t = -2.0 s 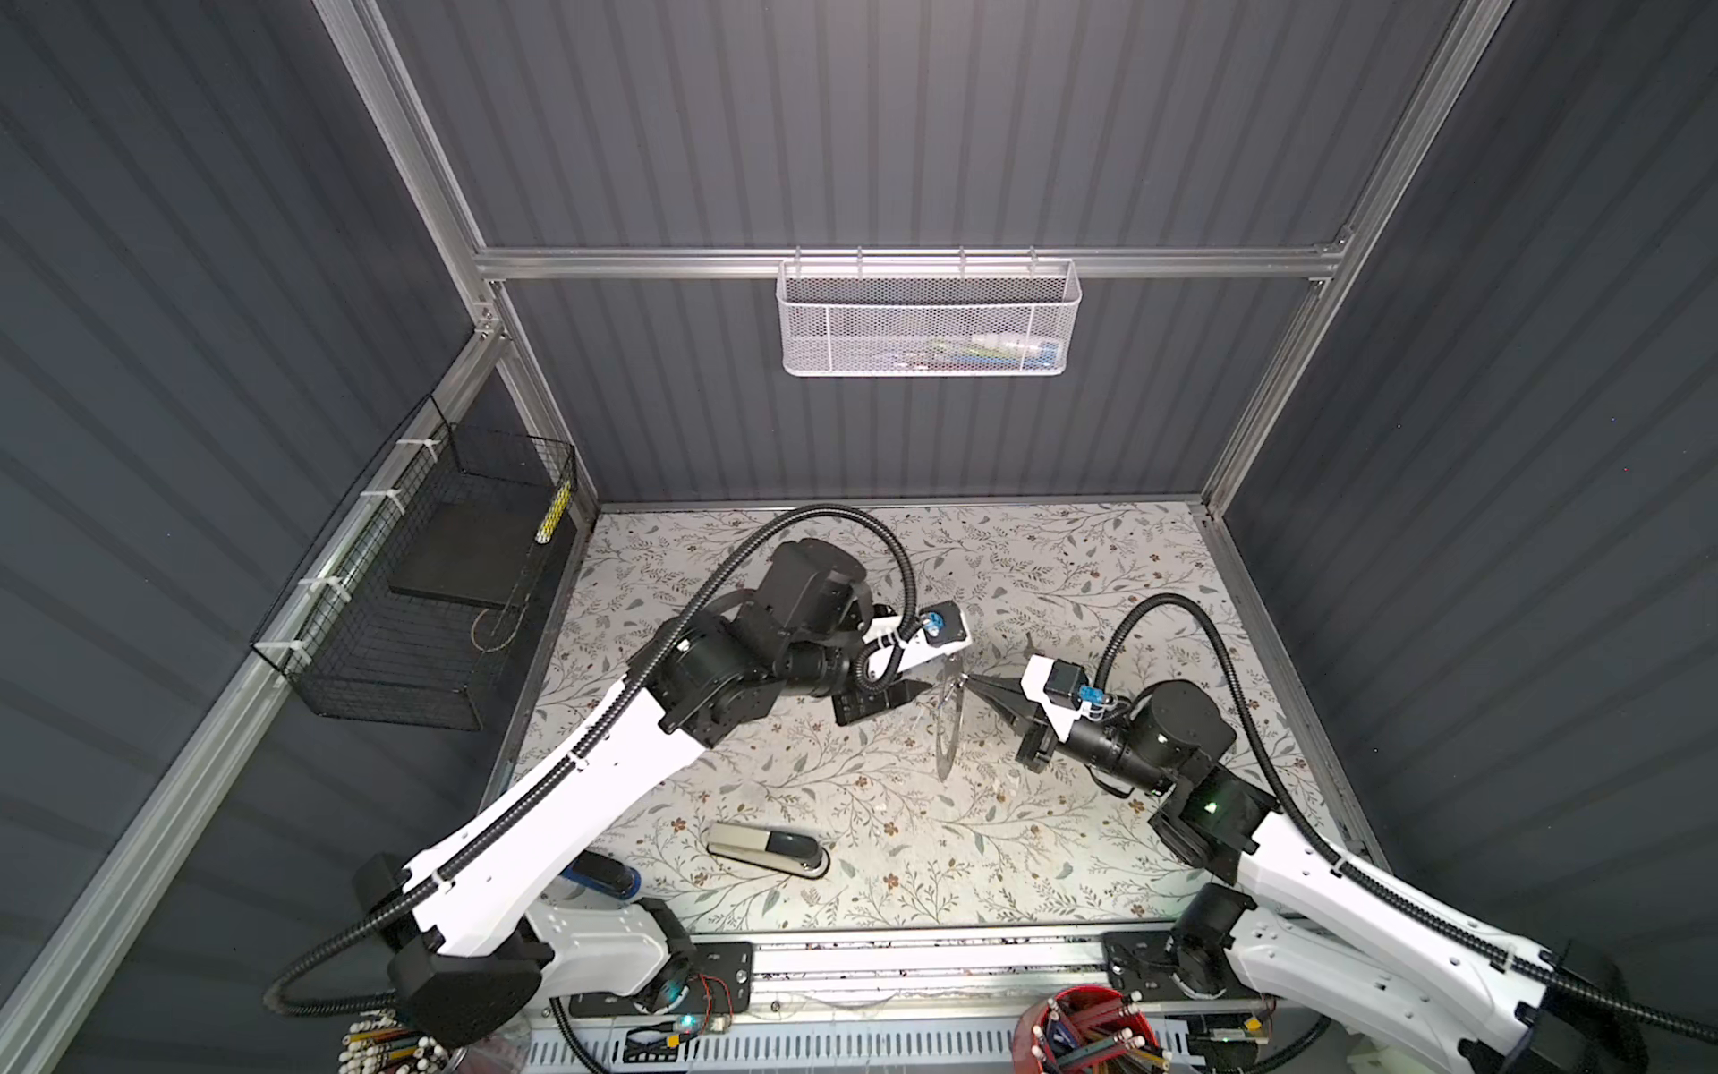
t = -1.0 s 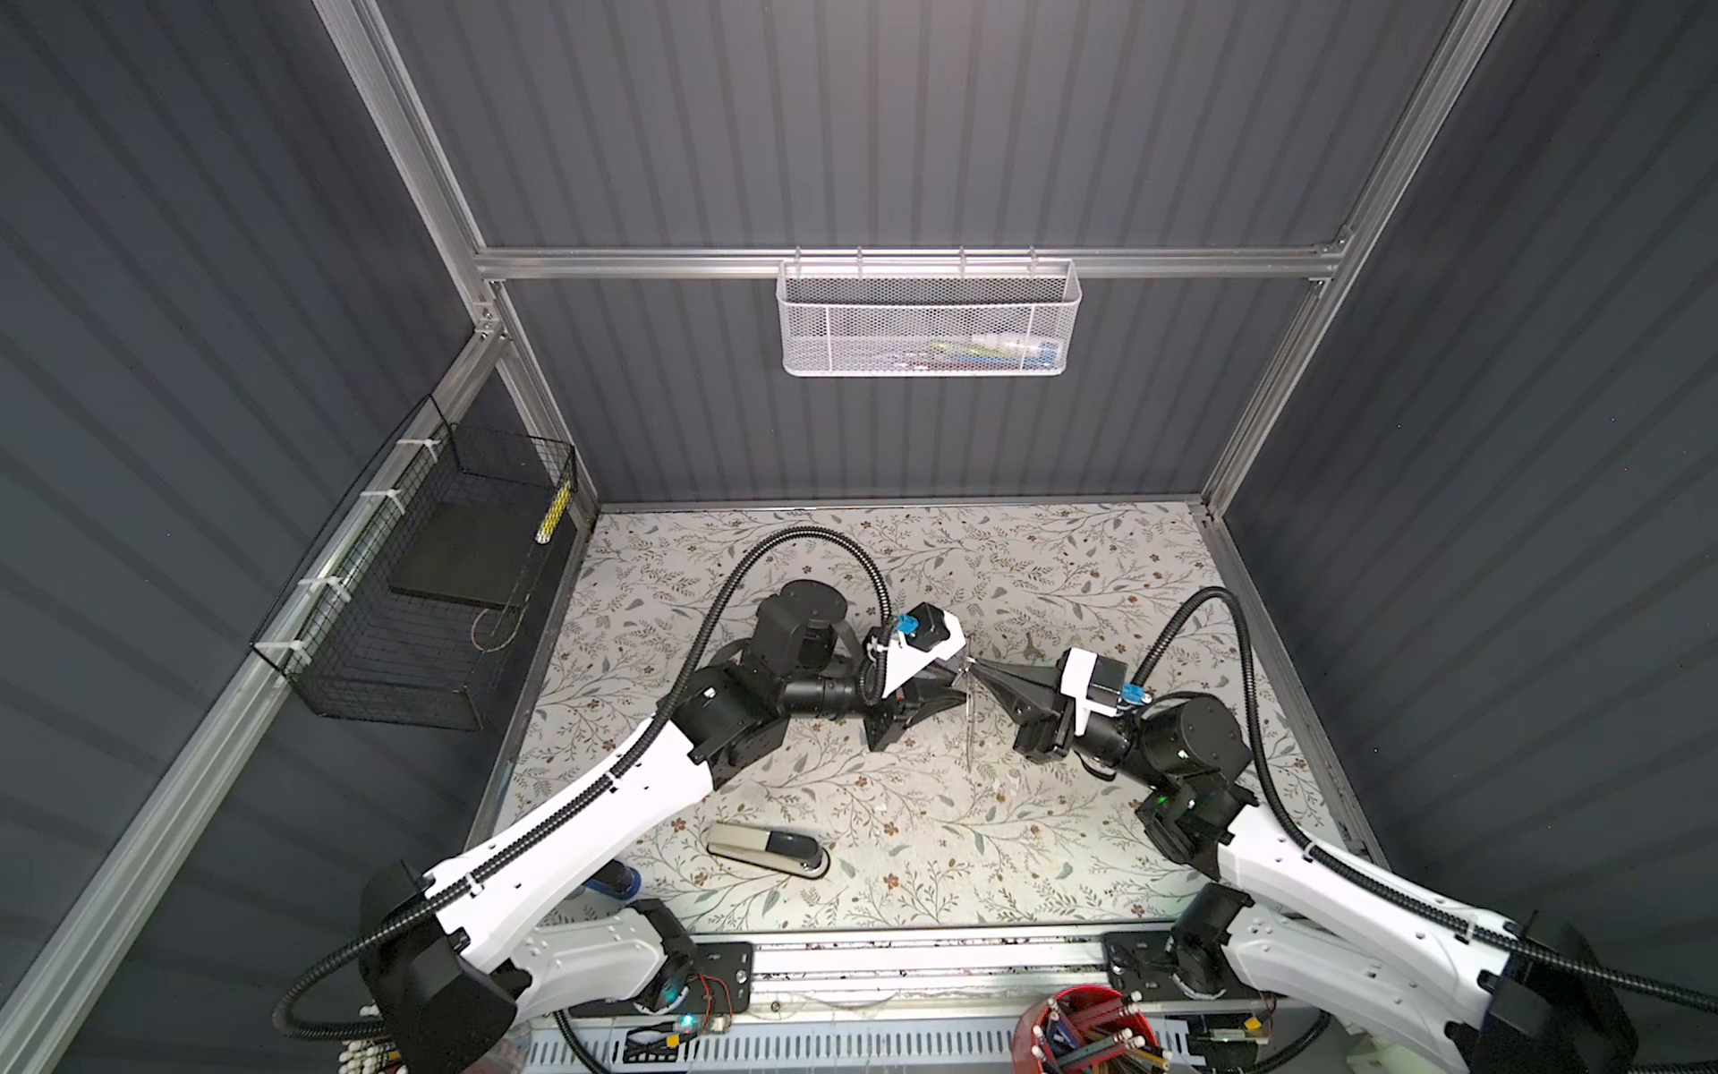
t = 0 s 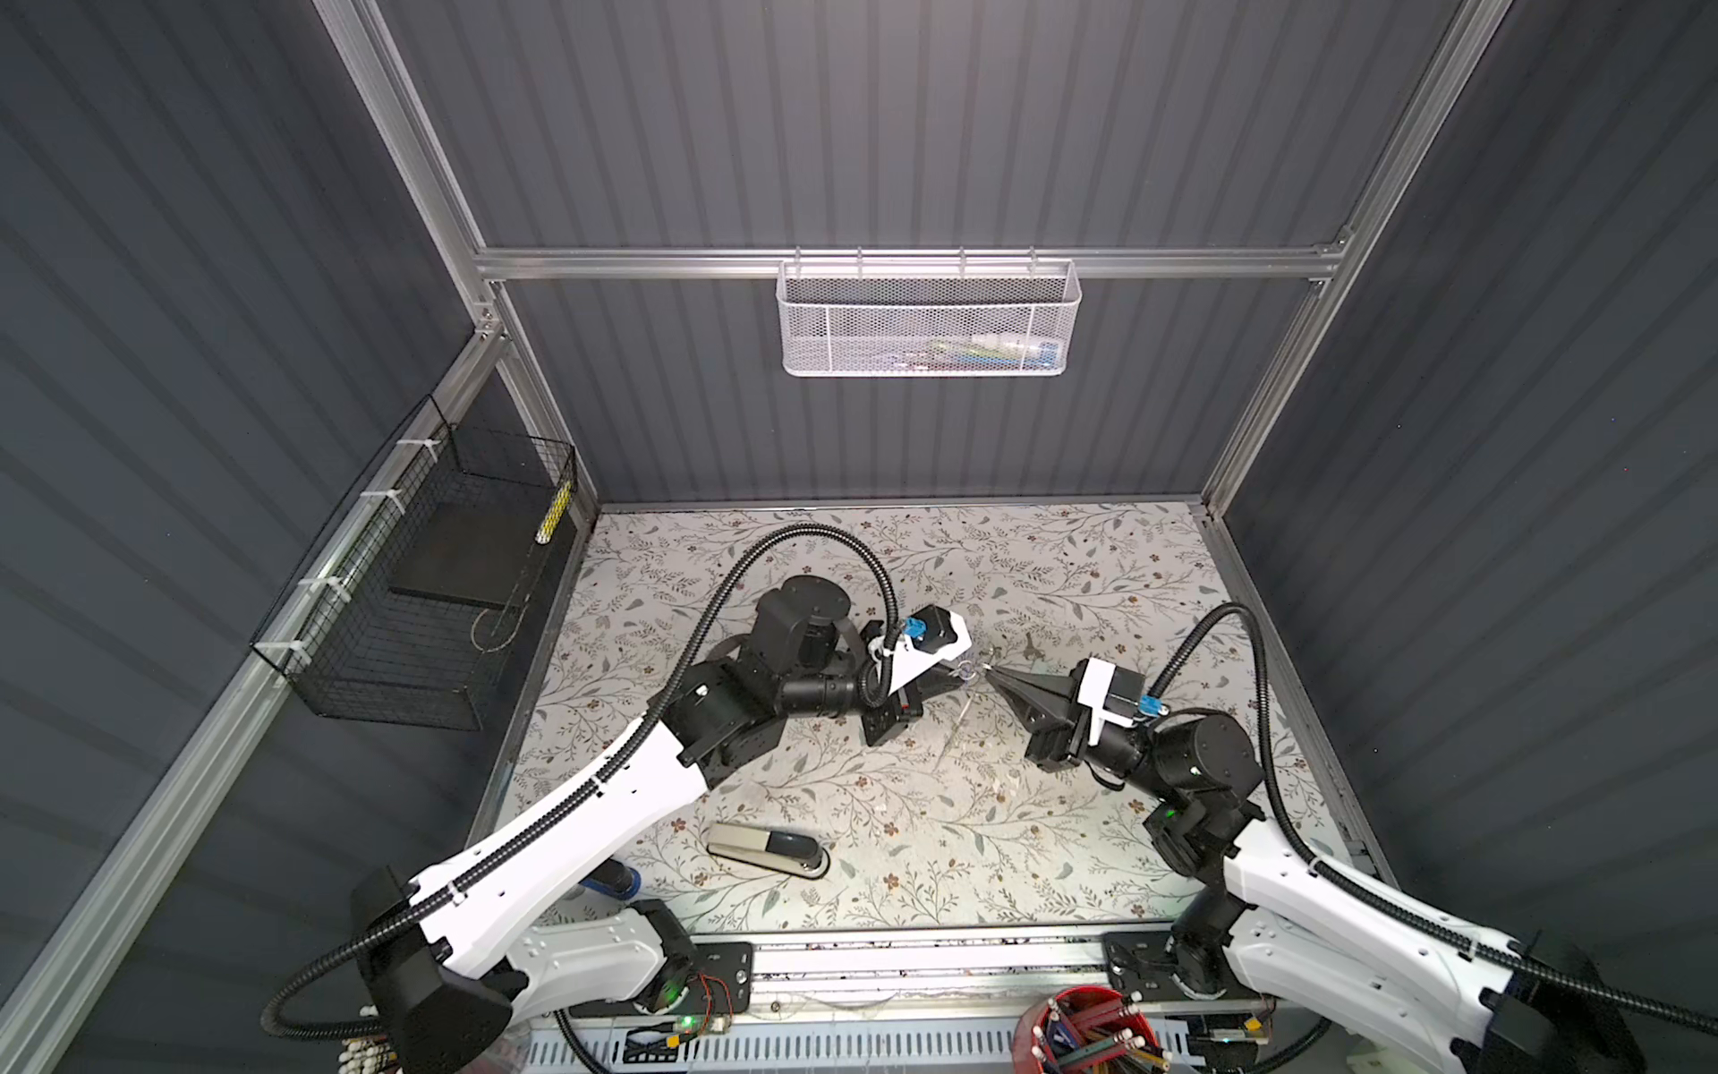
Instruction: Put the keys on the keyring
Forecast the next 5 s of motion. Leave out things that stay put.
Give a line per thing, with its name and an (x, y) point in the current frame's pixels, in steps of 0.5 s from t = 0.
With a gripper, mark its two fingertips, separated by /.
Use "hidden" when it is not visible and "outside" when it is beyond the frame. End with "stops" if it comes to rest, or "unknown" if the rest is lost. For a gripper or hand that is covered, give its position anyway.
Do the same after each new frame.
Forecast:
key with blue tag: (966, 671) (969, 679) (969, 682) (969, 687) hidden hidden hidden (900, 717) stops
robot's left gripper: (958, 678)/(959, 680) (961, 686)/(961, 689) (957, 677)/(958, 680) (955, 683)/(956, 686) (1009, 679)/(1009, 681) (926, 723)/(927, 724) (908, 716)/(909, 718) (855, 696)/(871, 727) (847, 654)/(888, 682) (812, 638)/(876, 655) (830, 633)/(891, 656)
robot's right gripper: (988, 672)/(989, 671) (982, 683)/(982, 682) (981, 688)/(981, 688) (984, 692)/(987, 683) (1065, 657)/(1103, 641) (1086, 672)/(1131, 664) (1051, 677)/(1096, 665) (1042, 679)/(1088, 666) (1029, 691)/(1068, 681) (1020, 725)/(1056, 719) (1002, 718)/(1033, 715)

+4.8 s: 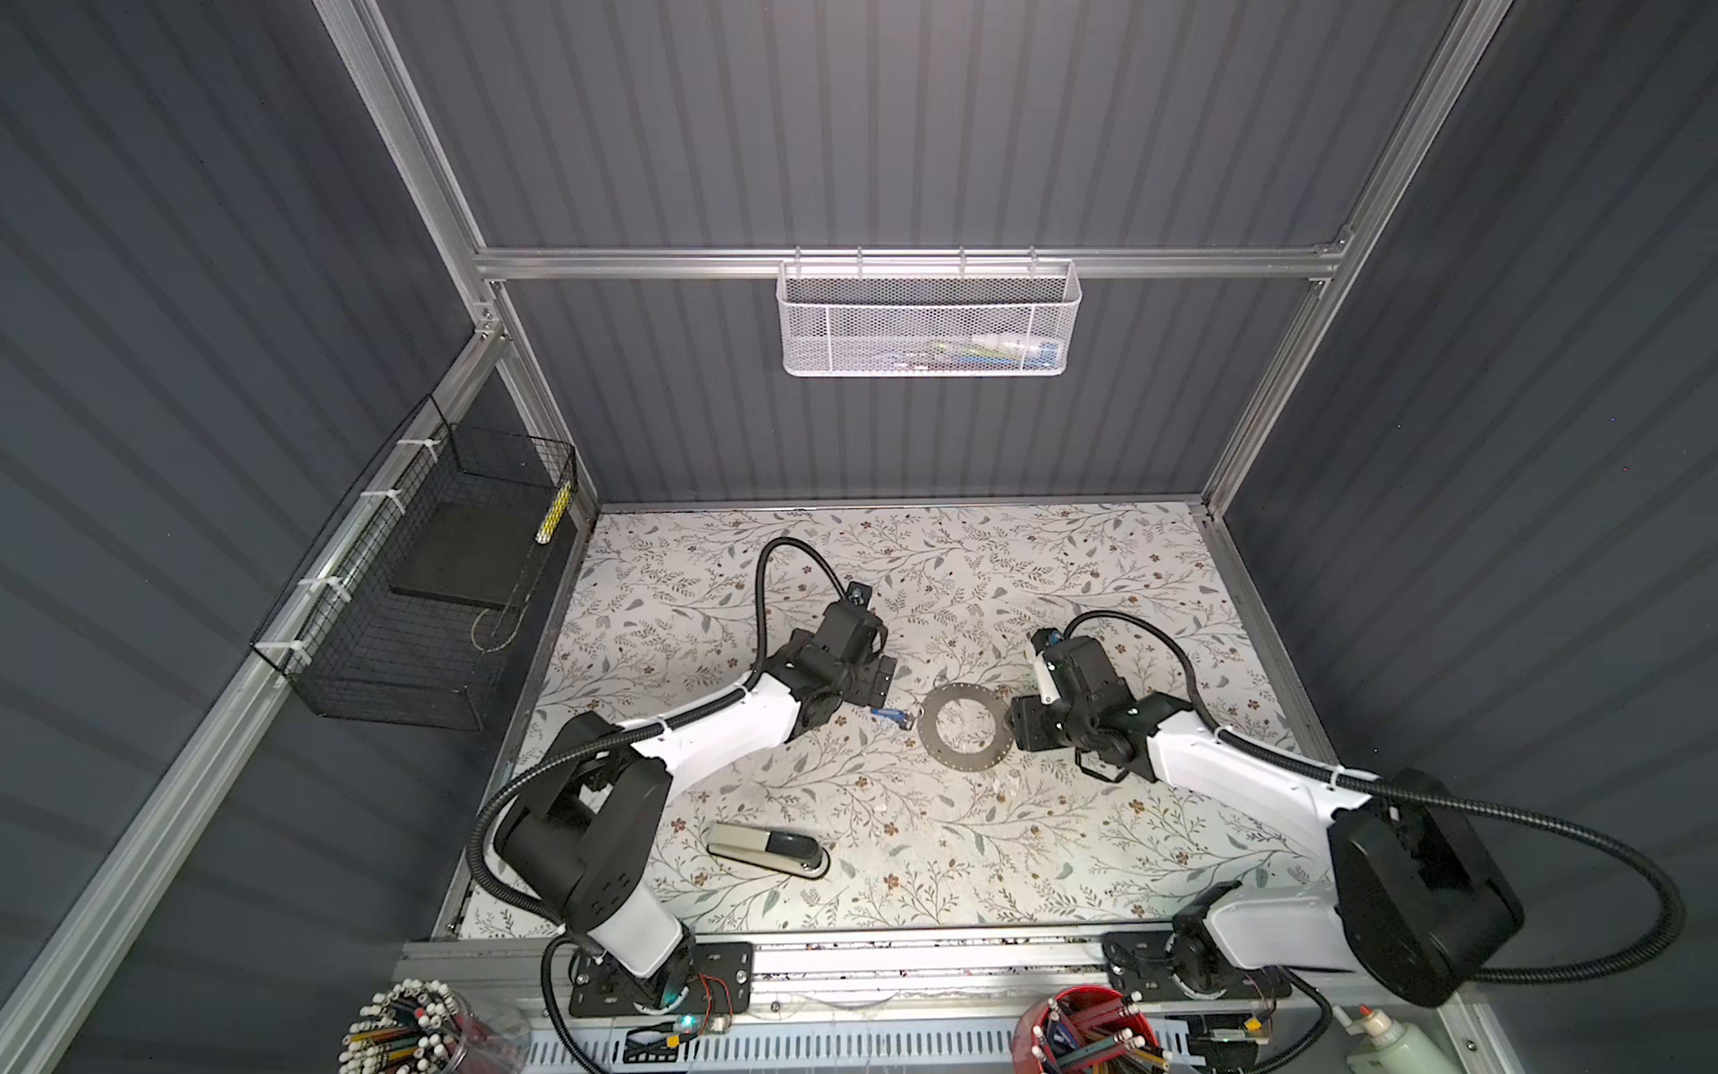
perforated metal keyring disc: (966, 725) (966, 725) (966, 725) (966, 725) (966, 722) (953, 720) (945, 730) (941, 743) (938, 755) stops
key with blue tag: (894, 717) (894, 717) (894, 717) (894, 717) (897, 717) (889, 730) (891, 728) (910, 756) (928, 784) stops
robot's left gripper: (817, 647)/(879, 666) (835, 631)/(895, 657) (824, 625)/(885, 646) (807, 641)/(868, 659) (806, 641)/(868, 658) (810, 639)/(867, 656) (832, 635)/(880, 659) (862, 676)/(881, 706) (907, 707)/(914, 732) (925, 718)/(931, 741) (928, 719)/(930, 727)
robot's right gripper: (1009, 719)/(1042, 715) (1008, 716)/(1029, 713) (1000, 724)/(1015, 715) (1008, 731)/(1017, 723) (1016, 726)/(1017, 725) (1009, 716)/(1009, 716) (979, 721)/(979, 720) (953, 718)/(953, 718) (940, 721)/(940, 721) stops

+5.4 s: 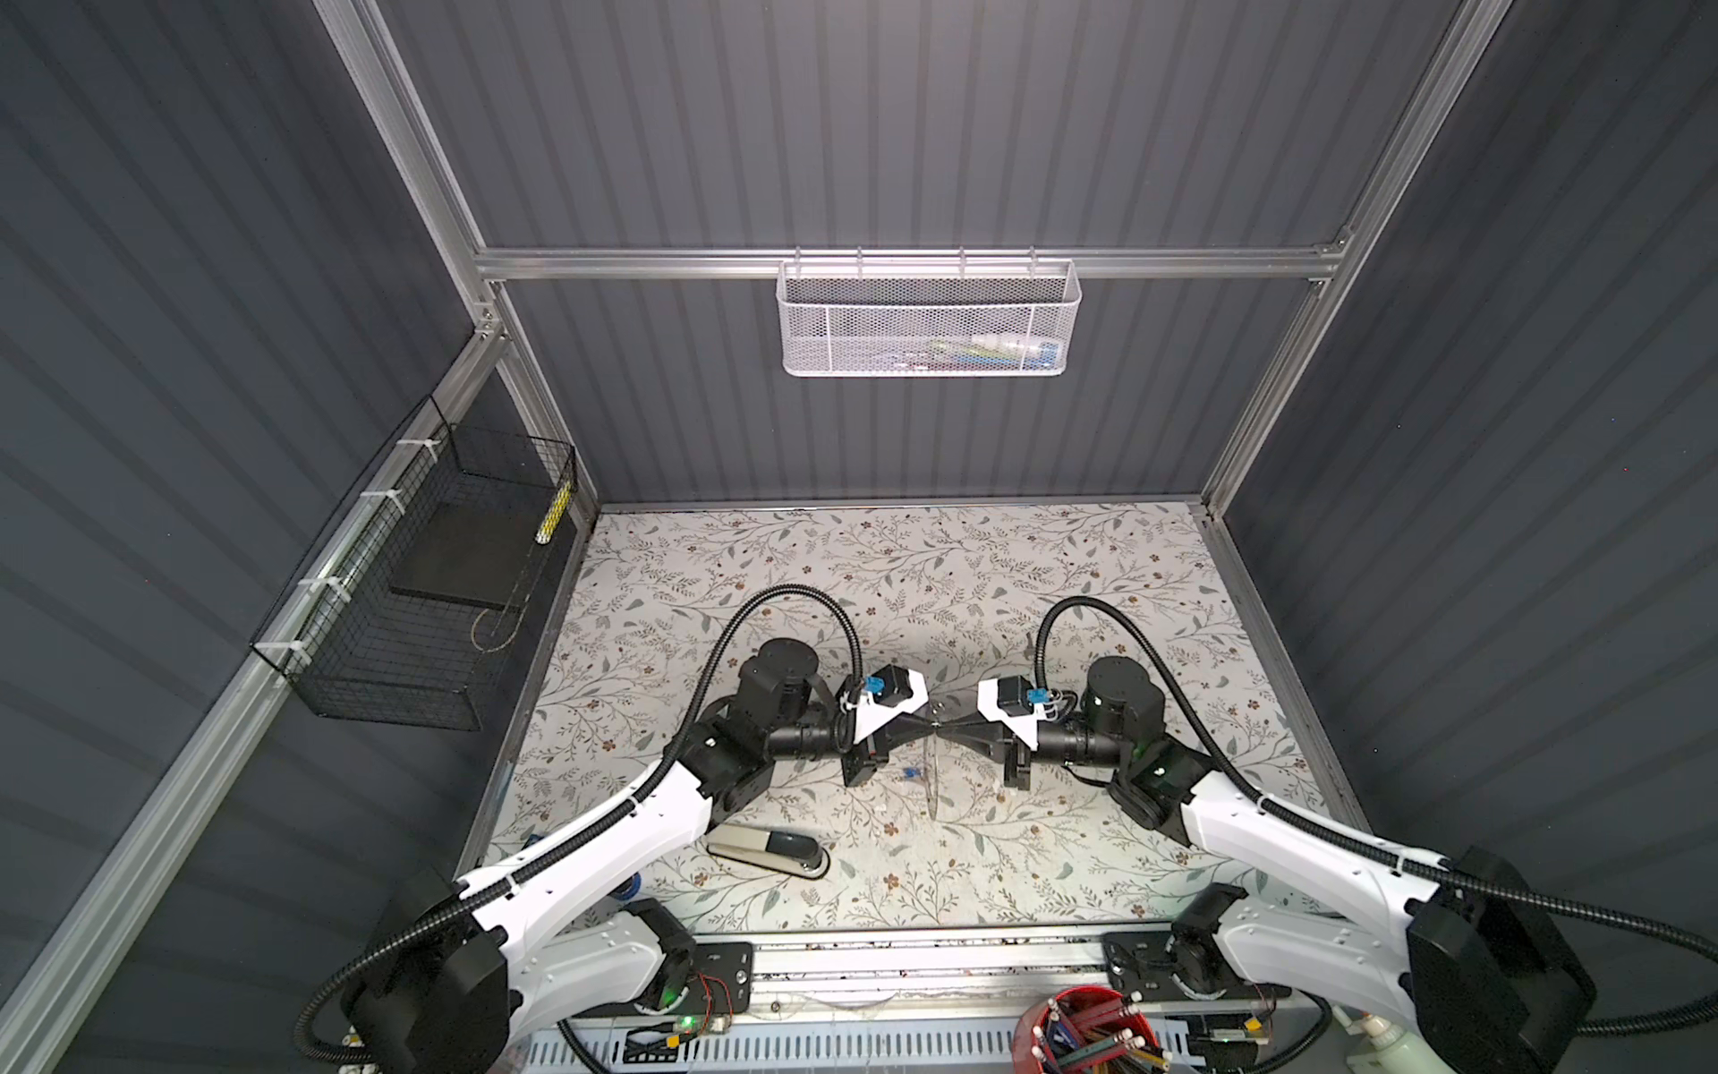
key with pale green tag: (1036, 661) (1036, 661) hidden hidden hidden (1036, 661) (1036, 661) (1036, 661) (1032, 680) (1022, 691) (992, 708)
robot's right gripper: (938, 732)/(938, 732) (964, 736)/(971, 705) (995, 699)/(1019, 676) (1026, 644)/(1060, 643) (1044, 655)/(1076, 657) (1043, 664)/(1066, 664) (1039, 652)/(1057, 652) (1042, 655)/(1050, 655) (1036, 664)/(1036, 664) (1027, 669)/(1028, 669) (989, 694)/(989, 694)

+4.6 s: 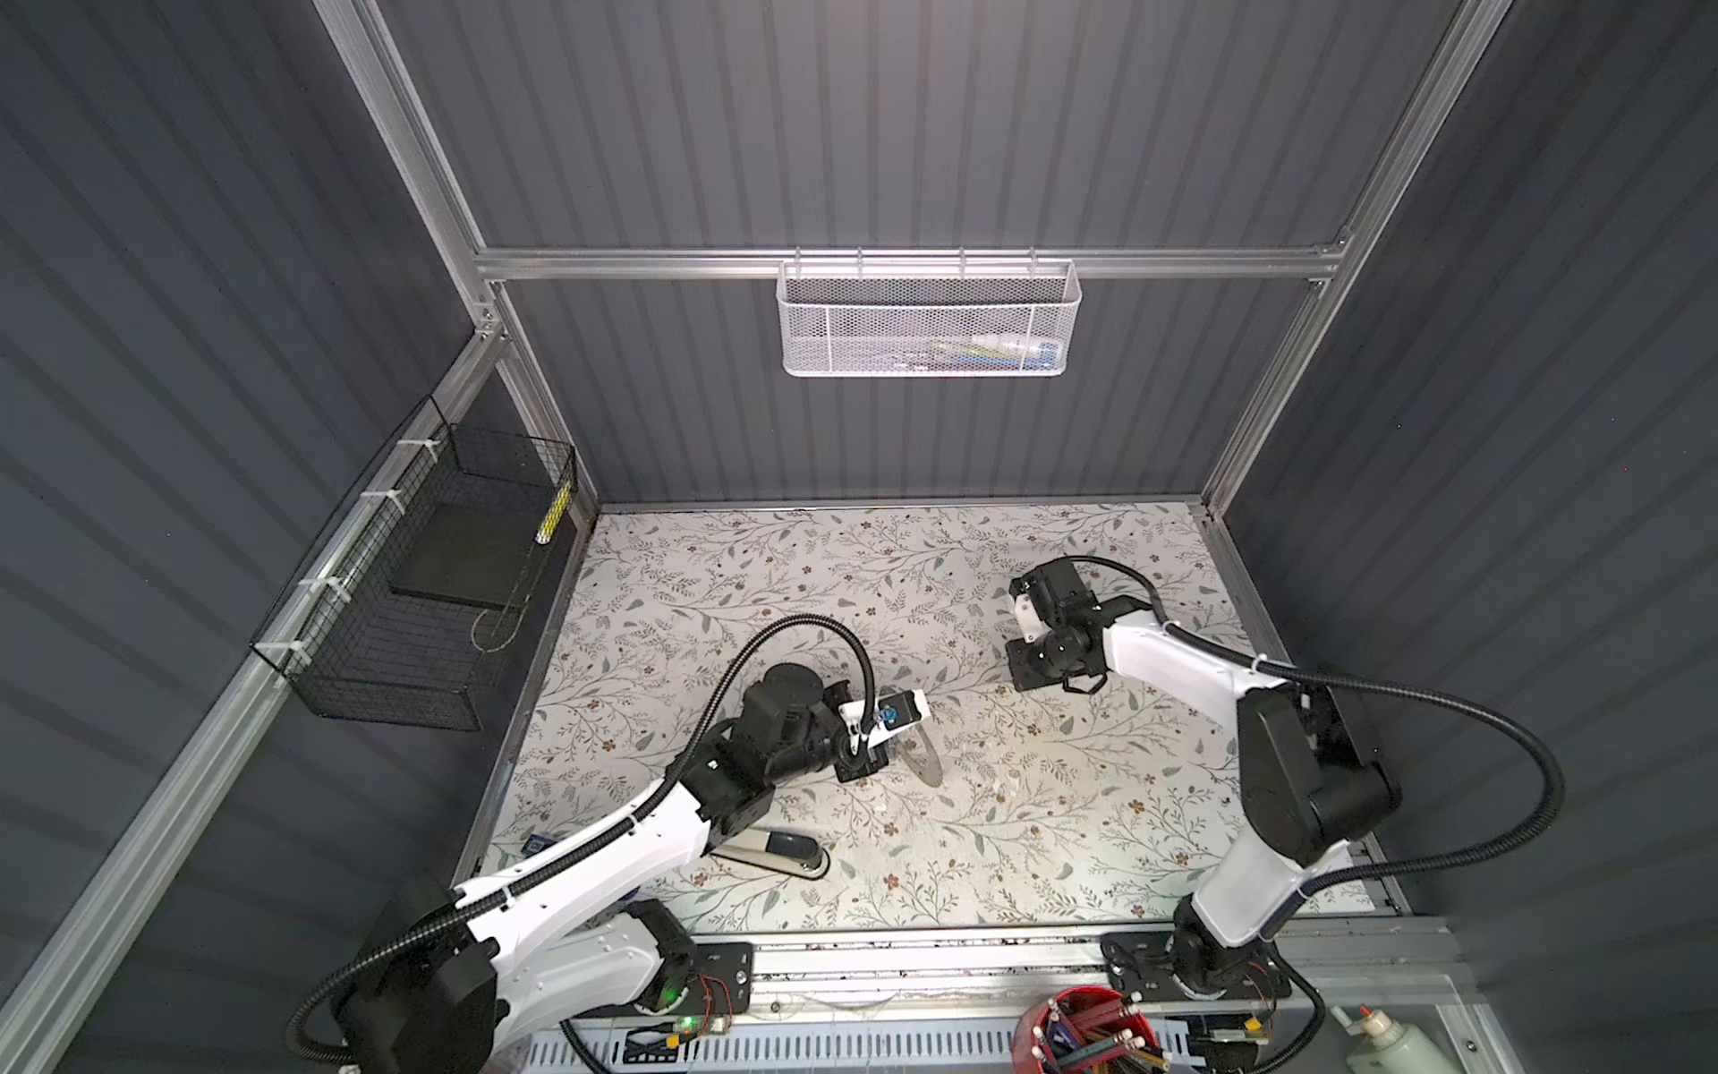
perforated metal keyring disc: (915, 738) (923, 741) (945, 728) (940, 724) (937, 720) (937, 720) (939, 723) (937, 727) (907, 722) (888, 724) (872, 728)
key with pale green tag: (1020, 693) (985, 712) (969, 714) (961, 711) (955, 708) (954, 706) (956, 703) (960, 701) (983, 744) (963, 758) (931, 757)
robot's left gripper: (908, 709)/(909, 709) (916, 703)/(917, 704) (931, 694)/(931, 695) (940, 696)/(940, 697) (943, 701)/(943, 701) (942, 702)/(942, 702) (942, 702)/(942, 702) (938, 696)/(938, 696) (899, 683)/(899, 684) (877, 687)/(877, 687) (873, 688)/(873, 688)
robot's right gripper: (1021, 672)/(1021, 672) (986, 703)/(986, 703) (974, 711)/(974, 711) (963, 709)/(963, 709) (960, 707)/(960, 707) (960, 702)/(960, 702) (964, 698)/(964, 698) (966, 694)/(967, 694) (991, 734)/(991, 733) (1015, 766)/(1015, 766) (971, 742)/(972, 742)

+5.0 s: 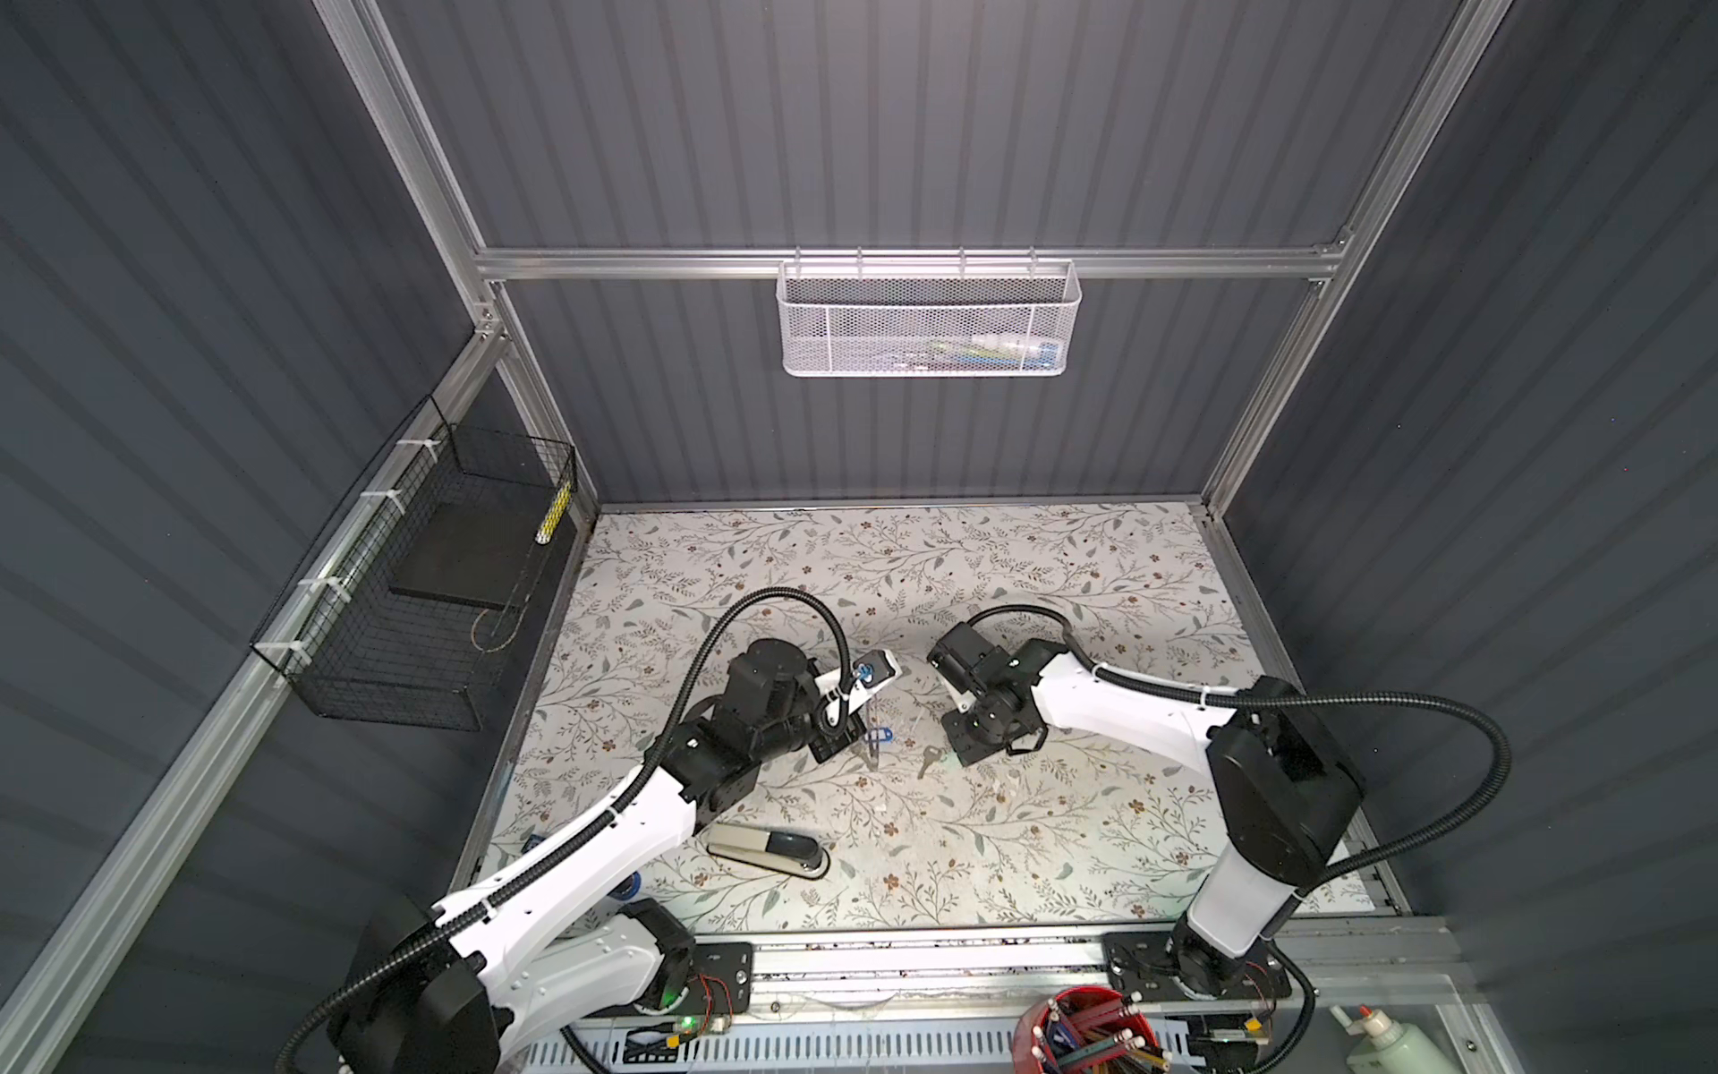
perforated metal keyring disc: (872, 728) (864, 725) (862, 720) (860, 720) (859, 720) (859, 720) (865, 719) (905, 717) (928, 721) stops
key with blue tag: (880, 736) (883, 730) (883, 728) (879, 726) (878, 725) (878, 725) (880, 726) (896, 733) (916, 756) stops
key with pale green tag: (931, 757) (931, 757) (931, 757) (931, 757) (931, 757) (931, 757) (934, 758) (950, 745) (950, 731) (947, 719) (945, 715)
robot's left gripper: (873, 688)/(873, 688) (862, 679)/(862, 679) (863, 678)/(863, 678) (863, 678)/(863, 679) (864, 678)/(864, 679) (864, 679)/(864, 679) (868, 682)/(868, 682) (904, 683)/(904, 684) (930, 695)/(931, 696) stops
robot's right gripper: (971, 742)/(971, 742) (947, 751)/(960, 744) (940, 752)/(952, 745) (940, 756)/(950, 751) (939, 757)/(949, 753) (944, 757)/(947, 755) (951, 749)/(952, 749) (957, 731)/(957, 731) (956, 722)/(956, 722) (950, 713)/(951, 712) (951, 705)/(951, 705)

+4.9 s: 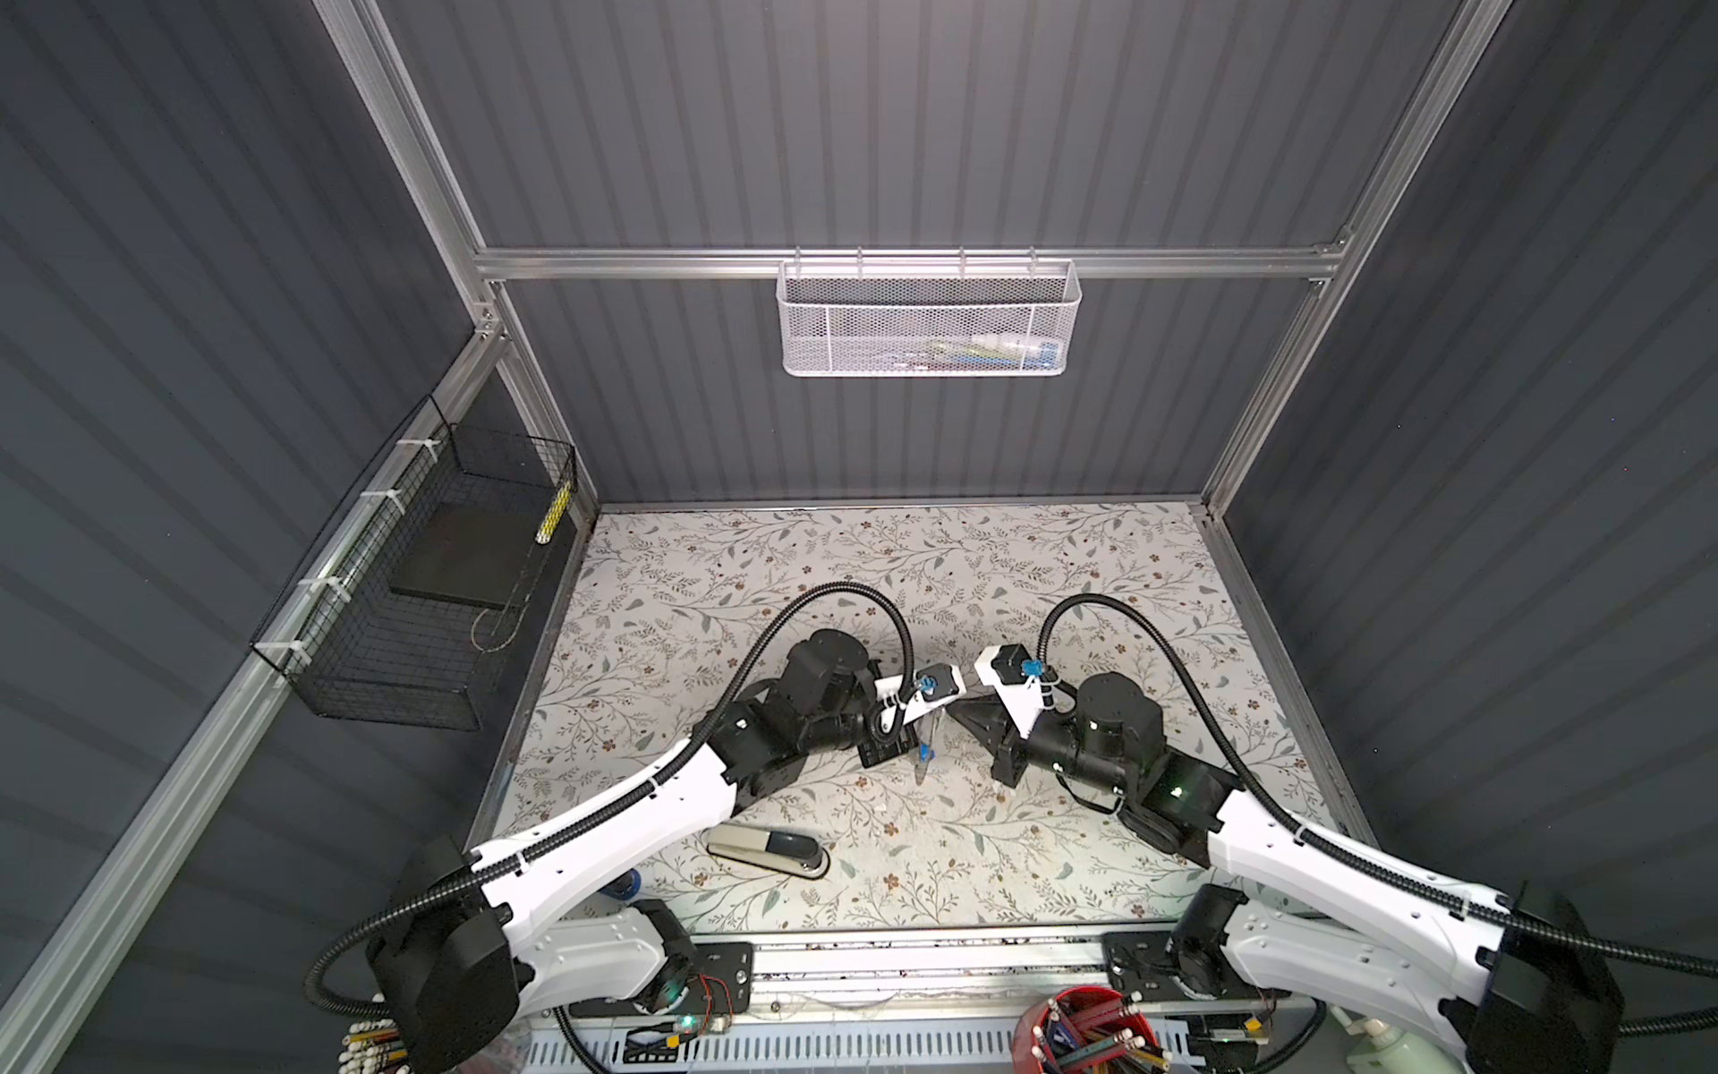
perforated metal keyring disc: (926, 733) (931, 734) (934, 737) (934, 745) (949, 753) (962, 760) (966, 762) (968, 764) (973, 761) (985, 754) (989, 754)
key with blue tag: (923, 754) (931, 753) (931, 753) (914, 758) (936, 747) (954, 739) (958, 740) (961, 741) (965, 741) (977, 744) (981, 747)
key with pale green tag: (945, 714) (943, 716) (943, 717) (949, 717) (967, 720) (982, 723) (981, 726) (980, 727) (983, 727) stops
robot's left gripper: (935, 703)/(935, 703) (933, 701)/(934, 701) (927, 711)/(928, 711) (939, 714)/(939, 715) (966, 723)/(967, 723) (975, 723)/(975, 724) (978, 725)/(978, 726) (980, 728)/(980, 729) (971, 691)/(973, 721) (973, 712)/(973, 735) (984, 720)/(984, 734)
robot's right gripper: (950, 706)/(950, 706) (952, 702)/(953, 702) (944, 711)/(944, 710) (951, 717)/(952, 715) (986, 729)/(997, 701) (991, 740)/(997, 717) (984, 738)/(987, 723) (986, 732)/(987, 728) stops

